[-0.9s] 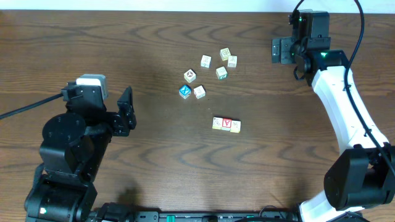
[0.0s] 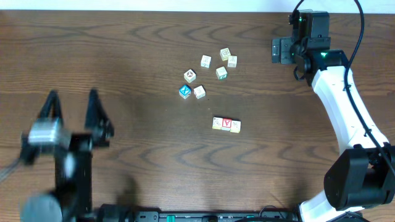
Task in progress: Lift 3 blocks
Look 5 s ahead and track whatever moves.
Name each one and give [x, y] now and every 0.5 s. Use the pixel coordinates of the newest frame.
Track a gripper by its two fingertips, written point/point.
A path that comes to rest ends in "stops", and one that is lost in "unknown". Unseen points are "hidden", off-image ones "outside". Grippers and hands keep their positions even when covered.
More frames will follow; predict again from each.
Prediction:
robot's left gripper: [57, 92]/[93, 90] [80, 118]/[109, 115] [95, 126]/[120, 122] [98, 129]/[122, 125] stops
robot's right gripper: [278, 46]/[310, 44] [278, 46]/[310, 44] [278, 46]/[310, 44] [278, 46]/[311, 44] [278, 46]/[311, 44] [278, 53]/[311, 50] [306, 56]/[358, 49] [294, 112]/[335, 106] [287, 122]/[323, 118] [282, 127]/[315, 125] [282, 127]/[315, 125]

